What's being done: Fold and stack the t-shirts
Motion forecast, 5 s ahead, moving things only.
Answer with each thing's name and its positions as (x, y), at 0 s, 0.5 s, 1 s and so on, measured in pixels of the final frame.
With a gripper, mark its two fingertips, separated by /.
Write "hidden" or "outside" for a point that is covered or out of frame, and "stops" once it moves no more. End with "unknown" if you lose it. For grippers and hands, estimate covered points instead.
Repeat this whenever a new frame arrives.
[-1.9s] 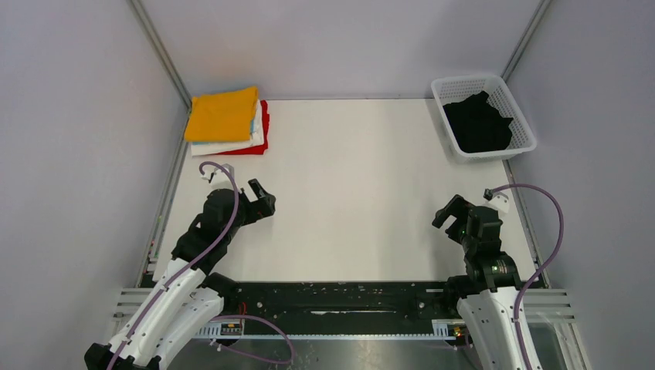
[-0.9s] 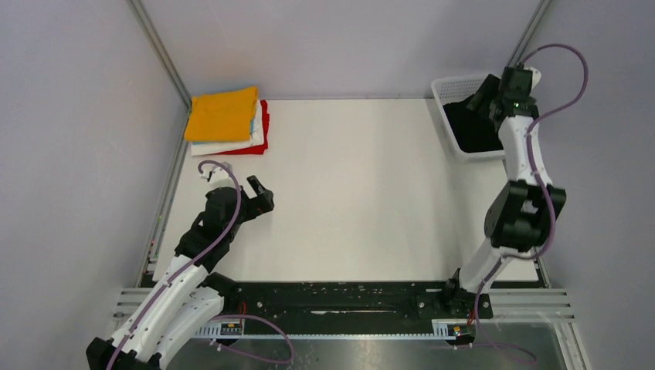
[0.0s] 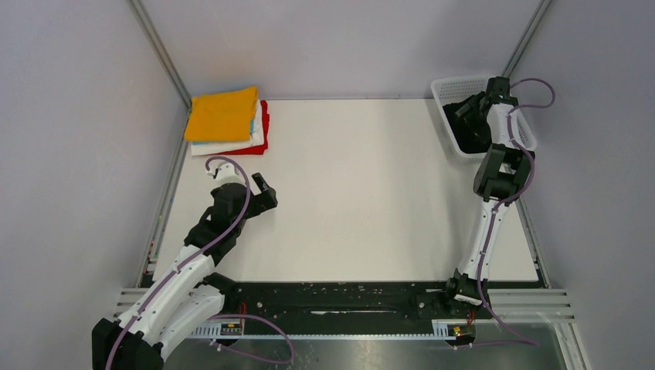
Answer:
black t-shirt: (477, 124) (475, 123) (460, 115) (442, 106) (374, 126) (361, 189) (362, 205) (362, 205) (363, 204) (364, 203) (366, 179)
robot's left gripper: (245, 200)/(273, 190) (243, 200)/(271, 190) (242, 199)/(269, 189) (241, 198)/(267, 188) (240, 202)/(267, 191) (245, 207)/(270, 195) (260, 218)/(285, 208) (288, 220)/(311, 212) (312, 202)/(330, 197) (324, 195)/(325, 195) (313, 174)/(314, 174)
robot's right gripper: (456, 122)/(472, 140) (455, 131)/(460, 136) (466, 115)/(466, 115) (476, 49)/(476, 49) (405, 55)/(405, 55) (381, 156)/(399, 161) (413, 184)/(439, 192) (406, 203)/(431, 212) (403, 194)/(428, 204) (404, 179)/(420, 188) (412, 159)/(412, 159)

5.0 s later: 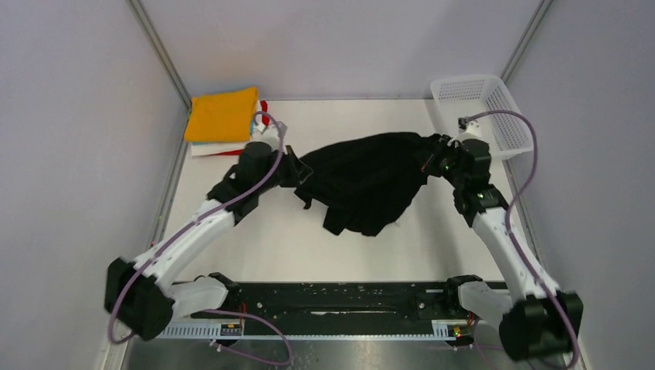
black t-shirt: (366, 179) (364, 208) (365, 213) (354, 199) (352, 193) (352, 192) (352, 191) (351, 192) (348, 194) (348, 197) (350, 200)
robot's left gripper: (310, 169)/(312, 169) (261, 181)/(261, 183) (281, 159)/(283, 160) (263, 186)/(290, 177) (273, 174)/(300, 165) (290, 204)/(316, 197) (281, 201)/(304, 188) (277, 203)/(296, 188) (272, 212)/(292, 196) (260, 221)/(282, 204) (257, 221)/(280, 204)
robot's right gripper: (416, 152)/(416, 152) (466, 170)/(466, 170) (438, 160)/(438, 160) (396, 161)/(419, 169) (394, 157)/(418, 164) (393, 200)/(418, 209) (390, 182)/(418, 183) (400, 175)/(423, 165) (405, 176)/(416, 169) (424, 163)/(424, 163) (448, 126)/(469, 116)

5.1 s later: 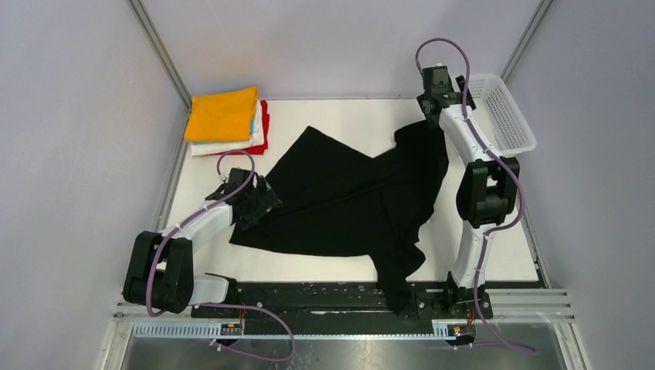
black t-shirt: (351, 201) (351, 201) (351, 201) (345, 201) (338, 201) (338, 202) (341, 189) (345, 174) stops
robot's left gripper: (257, 221)/(279, 204) (272, 190)/(295, 176) (308, 173)/(331, 164) (290, 171)/(312, 158) (278, 172)/(299, 158) (276, 174)/(298, 160) (282, 165)/(301, 149) (290, 148)/(309, 131) (259, 192)/(282, 176) (245, 225)/(268, 207) (244, 227)/(268, 209)
robot's right gripper: (444, 120)/(470, 108) (403, 177)/(432, 174) (390, 216)/(416, 213) (406, 223)/(434, 219) (413, 213)/(440, 211) (377, 209)/(400, 208) (380, 169)/(403, 178) (386, 145)/(408, 153) (392, 214)/(419, 215) (393, 236)/(417, 238) (365, 244)/(387, 239)

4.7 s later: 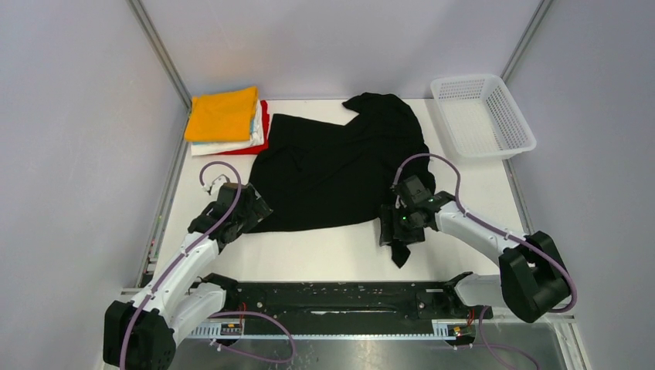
robot's left gripper: (244, 226)/(268, 208) (244, 228)/(268, 210) (245, 227)/(269, 209) (258, 222)/(281, 206) (262, 211)/(283, 194) (255, 221)/(276, 203) (237, 236)/(257, 215) (242, 225)/(249, 217) (246, 221)/(246, 220) (237, 223)/(237, 222) (238, 225)/(239, 224)
robot's right gripper: (380, 243)/(401, 243) (345, 256)/(366, 245) (378, 228)/(406, 225) (398, 227)/(418, 230) (419, 224)/(419, 224) (433, 223)/(451, 227) (427, 209)/(457, 218) (424, 209)/(453, 217) (424, 211)/(454, 218) (402, 238)/(427, 239) (401, 258)/(418, 258)

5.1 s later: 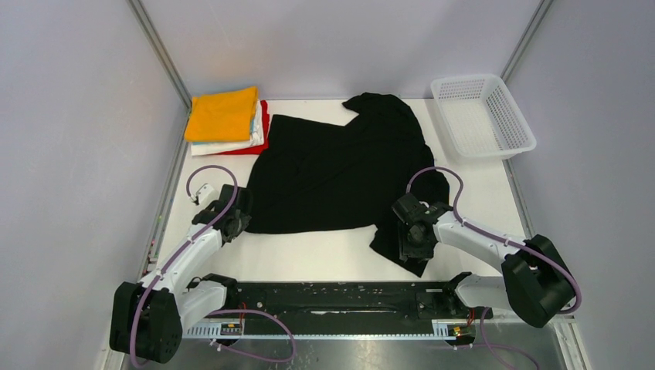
black t-shirt: (350, 177) (349, 180) (348, 198) (348, 195) (351, 192) (352, 199) (353, 196) (351, 188) stops
robot's left gripper: (238, 225)/(239, 224) (235, 225)/(235, 224) (230, 242)/(230, 241) (240, 218)/(240, 217) (225, 209)/(226, 208) (222, 218)/(222, 217) (233, 202)/(233, 201) (242, 176)/(242, 176) (241, 174)/(260, 154) (256, 200)/(276, 182) (257, 199)/(277, 181)
robot's right gripper: (404, 260)/(417, 260) (415, 264)/(415, 264) (420, 291)/(420, 291) (417, 260)/(417, 260) (433, 268)/(433, 268) (439, 280)/(439, 280) (436, 246)/(436, 246) (425, 202)/(426, 202) (403, 185)/(431, 187) (384, 212)/(409, 219) (371, 179)/(393, 188)

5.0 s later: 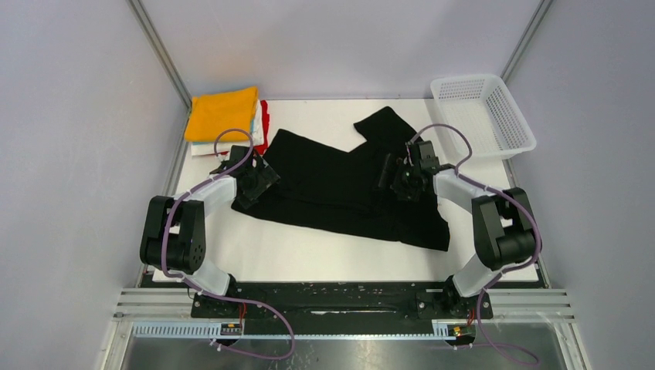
black t-shirt: (351, 185) (351, 185) (353, 183) (355, 181) (356, 180) (356, 180) (357, 183) (357, 206) (358, 220) (359, 226) (359, 226)
robot's left gripper: (257, 200)/(277, 181) (259, 196)/(280, 177) (272, 179)/(291, 161) (275, 171)/(293, 153) (280, 147)/(298, 130) (272, 171)/(294, 155) (277, 181)/(298, 165) (272, 214)/(293, 198) (273, 246)/(295, 228) (265, 261)/(288, 242) (253, 198)/(278, 181)
robot's right gripper: (373, 187)/(395, 197) (376, 172)/(399, 181) (376, 208)/(401, 215) (376, 208)/(401, 214) (378, 208)/(403, 214) (379, 209)/(404, 214) (379, 210)/(404, 215) (386, 228)/(411, 235) (401, 248)/(429, 255) (403, 235)/(431, 240) (389, 200)/(415, 206)

